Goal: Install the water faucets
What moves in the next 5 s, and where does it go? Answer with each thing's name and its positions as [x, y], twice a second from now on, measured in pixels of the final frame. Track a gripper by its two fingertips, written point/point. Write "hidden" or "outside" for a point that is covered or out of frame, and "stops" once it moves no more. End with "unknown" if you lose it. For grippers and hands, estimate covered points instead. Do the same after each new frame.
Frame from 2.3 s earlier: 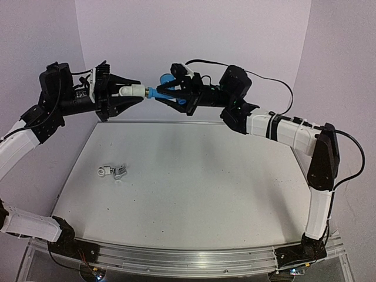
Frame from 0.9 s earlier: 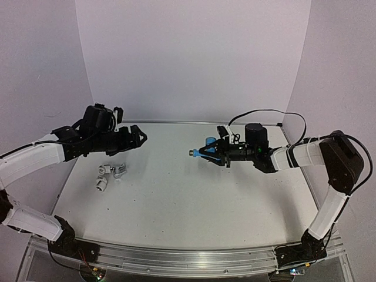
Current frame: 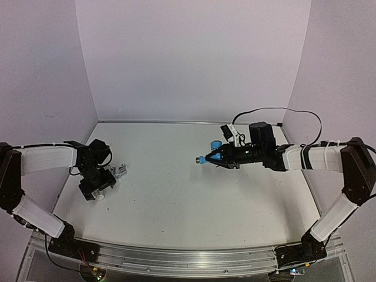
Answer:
blue plastic faucet: [213, 156] [214, 157] [216, 157] [219, 156] [222, 154] [224, 153] [224, 153] [225, 153] [227, 152] [228, 149] [222, 127]
white elbow pipe fitting: [99, 193] [99, 193] [100, 193] [129, 180] [173, 172] [182, 185] [181, 187] [182, 187] [182, 187] [182, 182] [180, 138]
left gripper: [112, 187]/[94, 200] [109, 191]/[95, 200] [106, 194]/[97, 199] [134, 184]/[130, 184] [176, 180]/[179, 173] [183, 192]/[186, 184] [170, 192]/[180, 183] [170, 189]/[179, 183] [180, 186]/[182, 185] [187, 179]/[184, 181] [180, 140]/[182, 132]
right gripper: [205, 157]/[207, 159] [207, 159]/[208, 160] [208, 160]/[210, 161] [211, 158]/[212, 159] [213, 156]/[215, 156] [214, 155]/[216, 155] [215, 156]/[217, 156] [216, 156]/[218, 155] [218, 155]/[219, 155] [218, 153]/[220, 151] [212, 133]/[215, 126]

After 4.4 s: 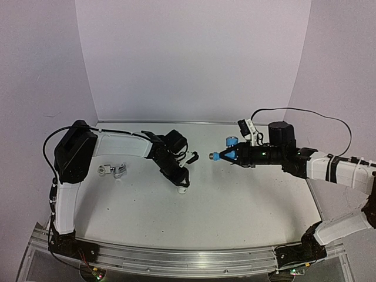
blue plastic faucet: [229, 152] [222, 130] [215, 113] [206, 109] [204, 103] [199, 99] [191, 90] [183, 85] [176, 91] [176, 101] [192, 105]
white elbow pipe fitting: [182, 187] [180, 144] [178, 109] [176, 104] [175, 103] [171, 99] [159, 87] [151, 78] [145, 84] [147, 92] [162, 99]
left gripper: [188, 184]/[184, 187] [181, 145]/[182, 138] [175, 114]/[180, 100] [174, 110]/[177, 95] [173, 108]/[176, 93] [168, 104]/[171, 90] [155, 85]/[160, 85] [148, 70]/[151, 83] [143, 75]/[145, 91] [143, 88]/[145, 107] [148, 108]/[150, 109]
right gripper: [219, 155]/[221, 155] [212, 135]/[216, 130] [204, 120]/[209, 110] [195, 116]/[199, 106] [193, 110]/[197, 100] [188, 105]/[192, 97] [180, 93]/[180, 94] [174, 83]/[171, 91] [168, 88]/[165, 97] [169, 97]/[166, 106] [184, 104]/[182, 108]

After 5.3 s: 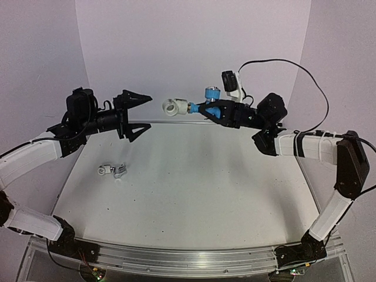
blue plastic faucet: [209, 105] [201, 117] [197, 112] [202, 107] [212, 104] [213, 109] [205, 111] [196, 95] [181, 97] [176, 110] [178, 108]
white elbow pipe fitting: [175, 107] [169, 124] [166, 121] [172, 106] [180, 105] [181, 111] [173, 112] [165, 89] [154, 88] [149, 101] [150, 97]
left gripper: [151, 126]/[152, 99] [174, 133]/[176, 109] [180, 116]/[182, 107] [176, 104]/[180, 104] [149, 106]/[160, 96] [165, 123]/[169, 98] [182, 118]/[186, 101] [177, 92]/[180, 89] [164, 91]/[168, 86] [156, 107]/[163, 93] [157, 100]/[161, 97]
right gripper: [199, 108]/[199, 105] [192, 123]/[192, 117] [189, 115]/[190, 117] [192, 107]/[191, 113] [201, 107]/[202, 105] [202, 115]/[204, 108] [194, 117]/[196, 110] [196, 102]/[193, 112] [192, 110]/[192, 114] [178, 121]/[188, 104] [175, 108]/[182, 105]

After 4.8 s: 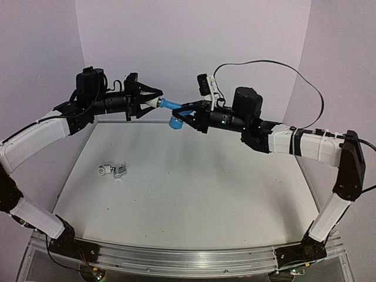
blue plastic faucet: [176, 110] [181, 103] [200, 99] [207, 111] [203, 103] [206, 102] [217, 110] [208, 119] [196, 121] [217, 100] [214, 111]
white elbow pipe fitting: [149, 100] [152, 92] [171, 90] [175, 110] [170, 96] [174, 92] [187, 100] [177, 111] [169, 104] [188, 84] [185, 101]
left gripper: [156, 107]/[163, 93] [159, 87]/[158, 105] [152, 93]/[154, 110] [172, 126]/[175, 104] [169, 99]/[176, 101] [160, 94]/[169, 97] [153, 112]/[161, 94] [188, 118]/[189, 92] [179, 95]/[185, 92] [165, 90]/[171, 91] [176, 107]/[180, 102]
right gripper: [172, 112]/[181, 105] [179, 99]/[185, 104] [199, 95]/[201, 101] [205, 113]/[209, 104] [200, 100]/[203, 102] [204, 99]/[208, 101] [214, 110]/[221, 102] [204, 120]/[209, 111] [192, 119]/[195, 119] [214, 97]/[218, 97] [210, 111]/[214, 107]

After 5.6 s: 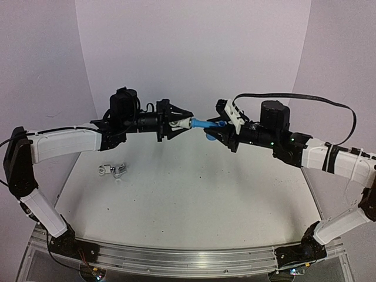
blue plastic faucet: [209, 126] [203, 98] [212, 92] [211, 114] [204, 118] [194, 84] [204, 107] [209, 118] [208, 116] [201, 103] [206, 91]
white elbow pipe fitting: [180, 123] [173, 89] [181, 81] [183, 107] [178, 110] [160, 63] [174, 99] [180, 115] [178, 112] [171, 96] [177, 81]
left gripper: [190, 128]/[193, 115] [177, 88]/[187, 94] [167, 95]/[176, 89] [182, 125]/[184, 100] [185, 116]/[191, 103] [176, 61]/[175, 77] [173, 95]/[173, 84] [172, 110]/[173, 89] [179, 117]/[181, 103] [172, 100]/[180, 102] [155, 101]/[163, 105]
right gripper: [204, 130]/[207, 120] [201, 95]/[203, 98] [209, 90]/[213, 89] [207, 116]/[211, 107] [200, 120]/[204, 113] [192, 76]/[194, 87] [200, 106]/[203, 103] [204, 119]/[208, 110] [203, 117]/[207, 108] [198, 100]/[200, 100] [203, 86]/[206, 89]

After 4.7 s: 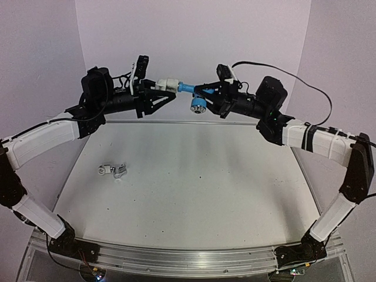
blue plastic faucet: [196, 95] [212, 89] [203, 111] [200, 110] [205, 110] [211, 112] [213, 116] [204, 119] [195, 116] [187, 136] [179, 167]
white elbow pipe fitting: [167, 85] [184, 79] [176, 105] [173, 99] [177, 102] [182, 106] [182, 113] [173, 118] [165, 109] [159, 126] [154, 159]
left gripper: [164, 85]/[176, 96] [148, 113]/[154, 111] [169, 128]/[170, 105] [174, 109]/[178, 96] [175, 117]/[180, 103] [177, 130]/[181, 111] [180, 134]/[183, 115] [182, 119]/[186, 110] [173, 105]/[178, 110] [167, 123]/[171, 128] [163, 156]/[166, 159]
right gripper: [194, 89]/[196, 95] [209, 85]/[213, 85] [199, 111]/[202, 104] [195, 109]/[202, 103] [201, 110]/[207, 103] [207, 112]/[212, 104] [209, 116]/[212, 107] [200, 119]/[203, 111] [193, 109]/[195, 111] [196, 118]/[194, 123] [224, 144]/[219, 129]

